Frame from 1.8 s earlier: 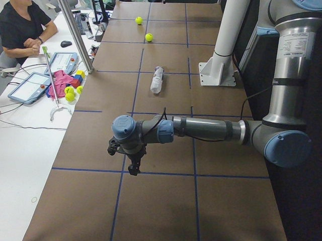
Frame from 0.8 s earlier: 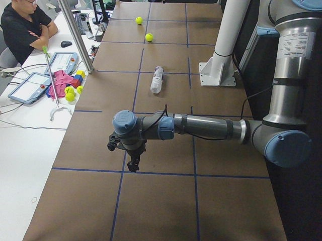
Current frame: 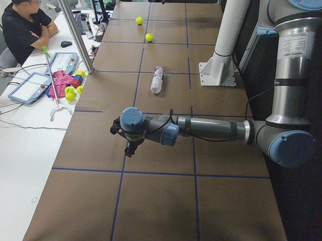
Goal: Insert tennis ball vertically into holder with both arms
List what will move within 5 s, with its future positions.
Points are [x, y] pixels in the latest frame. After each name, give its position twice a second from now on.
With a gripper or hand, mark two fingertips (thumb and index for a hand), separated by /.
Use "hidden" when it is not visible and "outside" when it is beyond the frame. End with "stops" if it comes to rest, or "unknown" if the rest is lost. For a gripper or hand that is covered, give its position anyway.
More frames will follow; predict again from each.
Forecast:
hand on the left: [43, 26]/[45, 27] [44, 22]/[47, 20] [47, 24]/[51, 23] [53, 25]/[57, 26] [59, 19]/[63, 19] [63, 15]/[68, 15] [63, 15]/[68, 15] [64, 17]/[68, 17] [64, 19]/[68, 18] stops
hand on the right: [35, 35]/[31, 32] [35, 31]/[30, 31] [52, 20]/[53, 20] [70, 10]/[76, 8] [70, 10]/[76, 8] [70, 10]/[76, 8] [70, 10]/[76, 8] outside outside outside outside
robot's left gripper: [133, 154]/[143, 139] [124, 125]/[137, 114] [127, 100]/[139, 93] [138, 82]/[150, 78] [145, 72]/[157, 69] [150, 67]/[162, 66] [149, 67]/[161, 67] [150, 67]/[161, 69] [153, 67]/[164, 69] [154, 67]/[165, 70] [153, 69]/[164, 72]

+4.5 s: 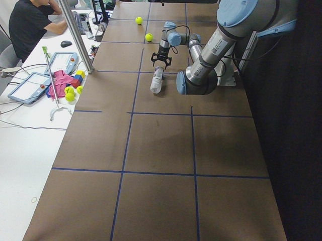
clear tennis ball can: [157, 80] [157, 80] [157, 80] [157, 80] [155, 74] [153, 67] [153, 61] [156, 57] [160, 52] [160, 54] [159, 55]
robot's left gripper: [154, 67]/[165, 70] [153, 69]/[164, 73] [153, 71]/[163, 74] [153, 72]/[163, 75] [153, 72]/[161, 75] [150, 64]/[157, 67] [149, 49]/[156, 51] [152, 41]/[159, 41] [154, 41]/[161, 39] [154, 46]/[162, 43] [154, 47]/[161, 45]
robot's right gripper: [163, 6]/[162, 3] [163, 6]/[162, 3] [163, 6]/[162, 3] [163, 6]/[162, 3] [163, 6]/[162, 3] [163, 6]/[161, 3] [160, 5]/[158, 3] [156, 3]/[155, 1] [149, 6]/[149, 4] [142, 17]/[143, 15] [141, 29]/[143, 25]

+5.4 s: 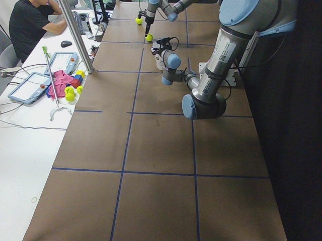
yellow tennis ball: [149, 37] [148, 36] [147, 35] [145, 34] [150, 34] [155, 35] [157, 38] [158, 42] [158, 46] [158, 52] [159, 62]
robot's right gripper: [145, 36]/[147, 31] [148, 40]/[149, 35] [148, 41]/[149, 36] [145, 36]/[146, 33] [147, 31]/[149, 28] [154, 36]/[156, 34] [158, 40]/[160, 38] [156, 43]/[159, 40] [155, 43]/[159, 40] [152, 40]/[156, 37] [147, 30]/[150, 27]

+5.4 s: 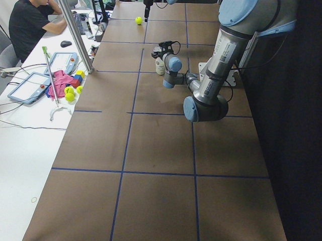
yellow tennis ball: [139, 21] [139, 21] [139, 21] [139, 21] [139, 21] [139, 21] [139, 21] [135, 20] [132, 19] [137, 23] [148, 30]
robot's right gripper: [146, 22]/[147, 17] [144, 14]/[144, 8] [143, 13]/[142, 8] [142, 15]/[142, 9] [140, 18]/[139, 12] [141, 22]/[139, 16] [141, 23]/[140, 17] [137, 22]/[136, 18] [132, 21]/[131, 17] [141, 23]/[142, 20] [158, 31]/[159, 29]

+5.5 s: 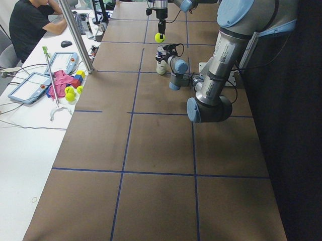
yellow tennis ball: [159, 38] [160, 47] [161, 56] [161, 62] stops
robot's left gripper: [157, 55]/[168, 52] [157, 55]/[168, 52] [157, 55]/[168, 52] [157, 55]/[168, 52] [156, 56]/[167, 52] [155, 62]/[166, 59] [142, 69]/[153, 65] [124, 83]/[134, 78] [106, 101]/[116, 95] [94, 138]/[103, 128] [100, 155]/[108, 137]
robot's right gripper: [161, 39]/[163, 37] [162, 43]/[163, 41] [161, 46]/[163, 43] [161, 47]/[163, 43] [156, 42]/[159, 38] [146, 30]/[149, 27] [142, 20]/[144, 15] [140, 10]/[141, 5] [138, 4]/outside outside [145, 0]/outside

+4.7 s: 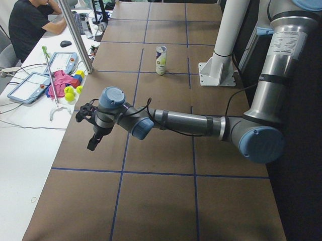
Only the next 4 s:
robot's left gripper: [94, 149]/[104, 134] [106, 159]/[113, 141] [124, 158]/[128, 141] [133, 159]/[136, 143] [134, 163]/[139, 147] [136, 164]/[140, 148] [139, 170]/[144, 153] stops
robot's right gripper: outside [146, 1]/outside [150, 3]/outside [152, 5]/[152, 0] [152, 4]/outside [153, 2]/outside [155, 2]/outside [158, 1]/outside [158, 1]/outside

